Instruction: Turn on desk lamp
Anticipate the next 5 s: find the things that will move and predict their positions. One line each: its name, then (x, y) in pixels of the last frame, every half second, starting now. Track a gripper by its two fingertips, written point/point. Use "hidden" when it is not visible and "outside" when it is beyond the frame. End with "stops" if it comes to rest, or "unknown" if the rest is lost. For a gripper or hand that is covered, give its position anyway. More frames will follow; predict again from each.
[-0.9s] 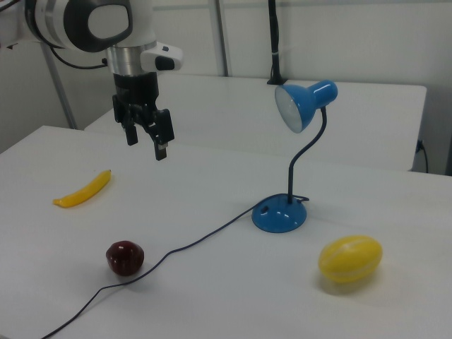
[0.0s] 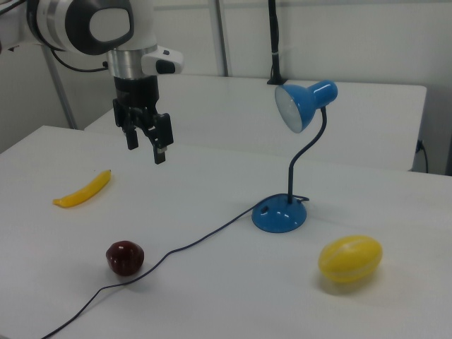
gripper: (160, 163)/(136, 150) (152, 162)/(148, 160) (170, 155)/(170, 155) (210, 169)/(209, 169) (235, 186)/(235, 186) (253, 200)/(253, 200) (265, 199)/(265, 198) (269, 203)/(268, 203) (269, 204)/(269, 204) stops

